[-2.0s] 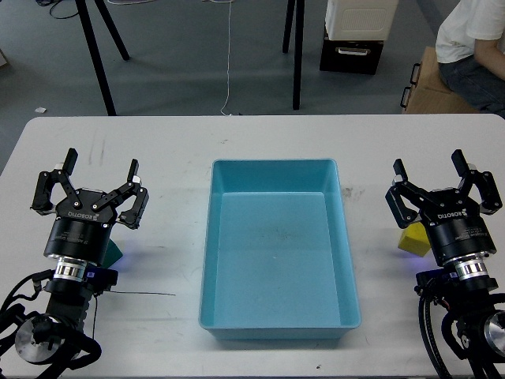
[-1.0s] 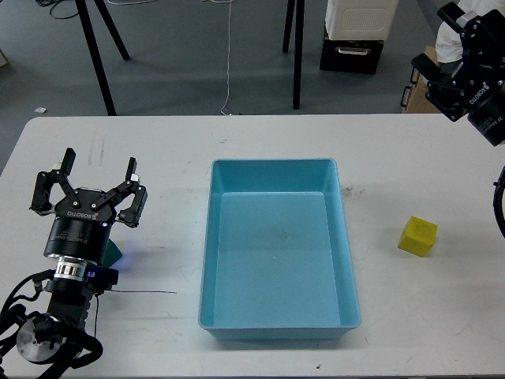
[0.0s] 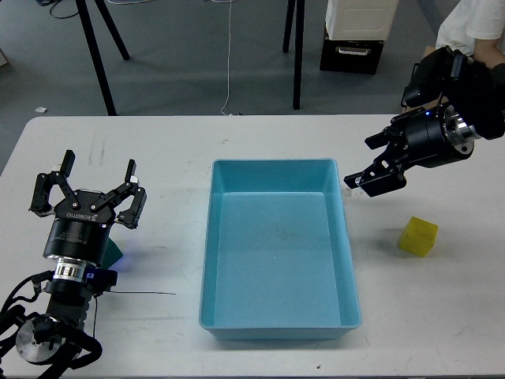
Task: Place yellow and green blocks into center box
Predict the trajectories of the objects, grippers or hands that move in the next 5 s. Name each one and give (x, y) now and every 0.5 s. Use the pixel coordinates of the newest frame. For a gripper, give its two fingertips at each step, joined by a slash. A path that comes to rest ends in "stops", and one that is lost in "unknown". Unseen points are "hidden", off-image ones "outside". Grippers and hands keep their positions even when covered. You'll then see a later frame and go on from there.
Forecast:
yellow block: (418, 236) (418, 236) (418, 236) (418, 236) (418, 236) (392, 166) (305, 164) (278, 230) (265, 240) stops
left gripper: (70, 152)/(132, 161) (71, 152)/(132, 161) (72, 152)/(133, 162) (72, 154)/(133, 163) (71, 156)/(133, 165) (70, 155)/(131, 164) (65, 153)/(127, 162) (49, 145)/(113, 153) (47, 142)/(111, 151) (28, 85)/(64, 111) (8, 22)/(14, 67)
right gripper: (346, 182)/(367, 142) (390, 218)/(410, 180) (414, 242)/(434, 206) (408, 252)/(426, 218) (411, 249)/(425, 223) (386, 179)/(403, 152) (304, 180)/(316, 145) (277, 244)/(284, 212) (266, 255)/(277, 215) (221, 143)/(234, 120) (172, 20)/(189, 16)

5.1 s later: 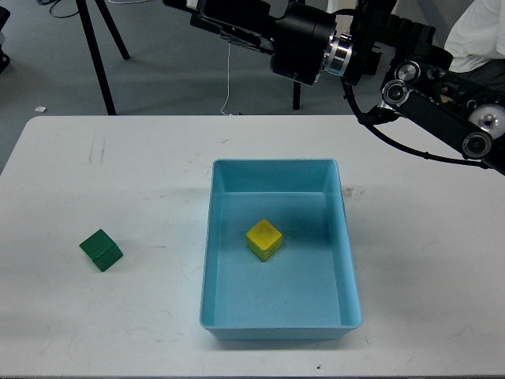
green block: (101, 250) (101, 250) (101, 250) (101, 250) (101, 250) (101, 242) (117, 190) (222, 156) (284, 191) (289, 210) (284, 214)
left gripper: (5, 13)/(6, 60) (51, 63)/(55, 91) (66, 161)/(100, 192) (85, 218)/(106, 258) (88, 228)/(105, 261) (92, 229)/(106, 254) (105, 178)/(124, 203) (208, 139)/(223, 172) (276, 175)/(284, 206) (282, 194)/(289, 225) (278, 198)/(285, 229)
right gripper: (165, 1)/(181, 0) (331, 7)/(365, 7) (461, 110)/(503, 106) (481, 141)/(503, 136) (482, 145)/(503, 140) (482, 152)/(503, 147) (491, 166)/(503, 161) outside outside outside outside

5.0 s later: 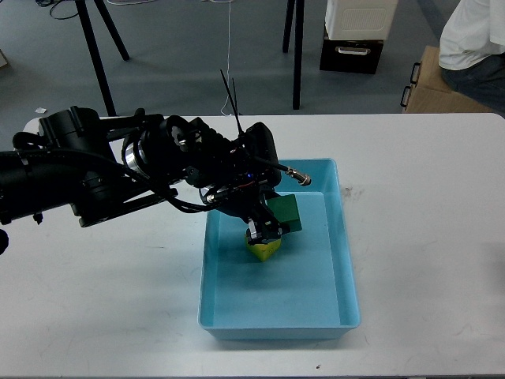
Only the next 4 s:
green block: (283, 214) (277, 218) (273, 219) (268, 219) (266, 223) (265, 226) stops
left gripper: (278, 198)/(285, 229) (271, 202)/(279, 232) (267, 203)/(274, 233) (263, 204)/(269, 234) (261, 207)/(267, 237) (258, 204)/(267, 241) (254, 173)/(268, 213) (213, 60)/(246, 74) (89, 46)/(141, 87)
right gripper: outside outside outside outside outside outside outside (489, 143)/(503, 137) (447, 118)/(503, 109)

